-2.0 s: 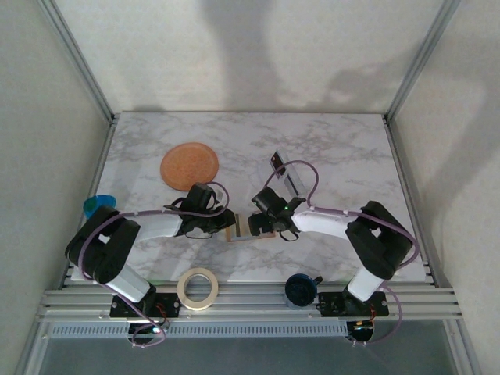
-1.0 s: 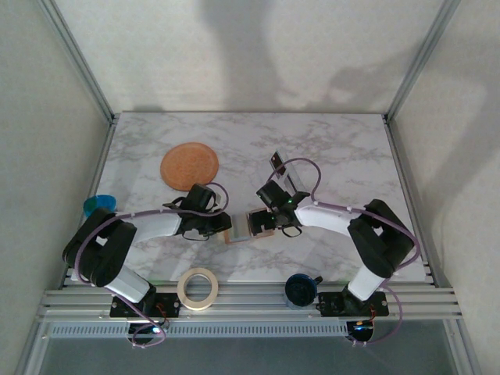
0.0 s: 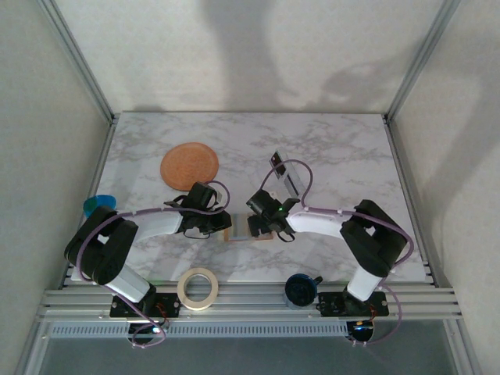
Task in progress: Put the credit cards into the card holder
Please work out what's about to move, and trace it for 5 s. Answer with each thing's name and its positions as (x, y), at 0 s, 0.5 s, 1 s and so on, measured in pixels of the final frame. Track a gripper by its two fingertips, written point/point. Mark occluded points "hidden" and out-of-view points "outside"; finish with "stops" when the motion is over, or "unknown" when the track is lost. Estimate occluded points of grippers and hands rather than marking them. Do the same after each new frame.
robot's left gripper: (227, 225)/(229, 224) (226, 225)/(229, 224) (226, 225)/(228, 225) (224, 227)/(227, 226) (219, 222)/(223, 220) (201, 214)/(206, 211) (201, 220)/(206, 217) (203, 221)/(208, 218) (213, 222)/(217, 220) (216, 220)/(219, 218) (217, 220)/(221, 218)
robot's right gripper: (257, 226)/(283, 219) (252, 223)/(278, 217) (255, 226)/(281, 219) (253, 221)/(279, 215) (253, 223)/(273, 218) (233, 228)/(253, 221) (242, 227)/(260, 219) (256, 226)/(275, 217) (269, 221)/(290, 213) (241, 234)/(260, 223) (250, 228)/(267, 218)

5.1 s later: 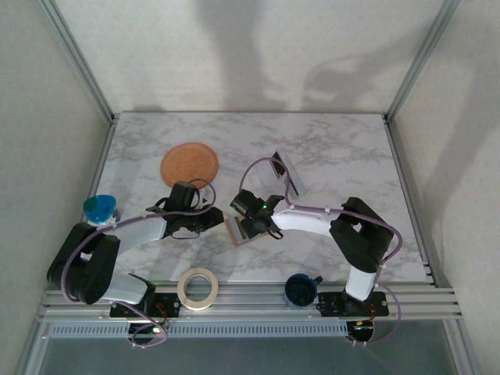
robot's left gripper: (220, 221)/(224, 219) (240, 213)/(240, 213) (243, 218)/(243, 218) (242, 219)/(242, 219) (243, 216)/(243, 216) (246, 207)/(246, 207) (231, 190)/(236, 189) (222, 198)/(228, 196) stops
robot's right gripper: (252, 227)/(269, 217) (257, 220)/(275, 212) (263, 219)/(282, 211) (258, 212)/(279, 205) (274, 193)/(295, 189) (287, 174)/(307, 174) (285, 178)/(305, 171) (292, 184)/(310, 174) (298, 179)/(312, 170) (301, 175)/(308, 171) (302, 173)/(304, 171)

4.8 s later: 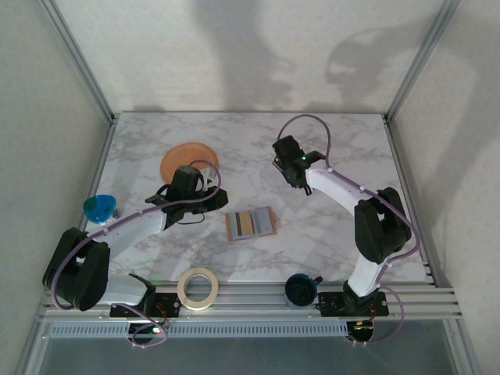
white card with black stripe: hidden hidden hidden (265, 187) (260, 191) (253, 202) (245, 216) (246, 220) (246, 223) stops
robot's left gripper: (225, 198)/(227, 197) (225, 199)/(227, 199) (227, 190)/(235, 188) (247, 177)/(251, 179) (259, 185)/(260, 186) (254, 194)/(254, 194) (243, 215)/(243, 215) (244, 219)/(244, 219) stops
robot's right gripper: (302, 174)/(306, 171) (300, 172)/(301, 172) (289, 165)/(289, 165) (270, 178)/(270, 178) (266, 180)/(266, 180) (268, 187)/(274, 185) (268, 212)/(280, 211) (267, 216)/(280, 215) (266, 216)/(279, 216) (267, 218)/(280, 218) (268, 219)/(280, 220)

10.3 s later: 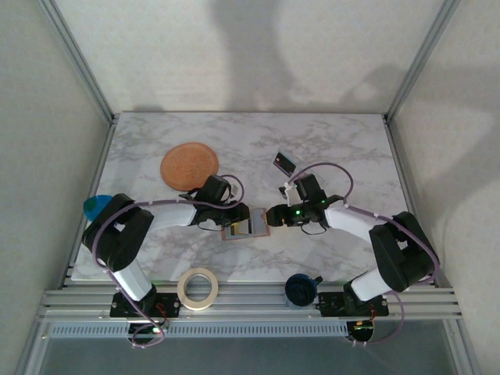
robot's left gripper: (242, 219)/(249, 216) (232, 220)/(239, 217) (228, 218)/(231, 216) (222, 219)/(222, 219) (223, 219)/(223, 219) (224, 219)/(224, 219) (224, 219)/(224, 219) (224, 219)/(224, 219) (222, 221)/(222, 221) (221, 222)/(221, 222) (216, 218)/(220, 216)
robot's right gripper: (267, 220)/(279, 220) (257, 224)/(274, 220) (259, 224)/(277, 219) (241, 226)/(265, 217) (234, 224)/(258, 214) (241, 226)/(265, 216) (237, 226)/(261, 216) (243, 226)/(268, 217) (239, 222)/(264, 213) (241, 226)/(265, 216) (243, 226)/(267, 216)

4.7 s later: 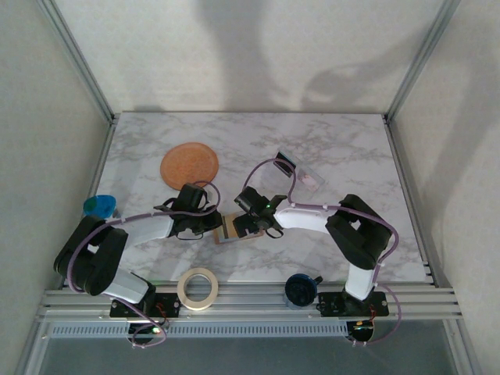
gold card with black stripe: (231, 226) (232, 226) (232, 226) (232, 227) (232, 227) (231, 227) (231, 227) (232, 227) (234, 227) (239, 227) (252, 228)
white card with black stripe: hidden hidden hidden (249, 226) (249, 226) (249, 225) (248, 225) (248, 225) (250, 225) (253, 227) (261, 229)
robot's left gripper: (220, 222)/(221, 222) (214, 218)/(219, 215) (192, 219)/(200, 213) (197, 223)/(205, 217) (203, 227)/(211, 221) (210, 224)/(217, 218) (217, 220)/(223, 216) (218, 221)/(224, 217) (228, 216)/(229, 216) (233, 217)/(234, 217) (248, 221)/(254, 218)
robot's right gripper: (242, 227)/(266, 217) (243, 220)/(268, 209) (231, 226)/(251, 217) (220, 233)/(235, 228) (223, 231)/(237, 227) (222, 229)/(236, 226) (223, 228)/(236, 226) (223, 228)/(235, 226) (224, 227)/(236, 225) (234, 224)/(251, 222) (263, 208)/(281, 209)

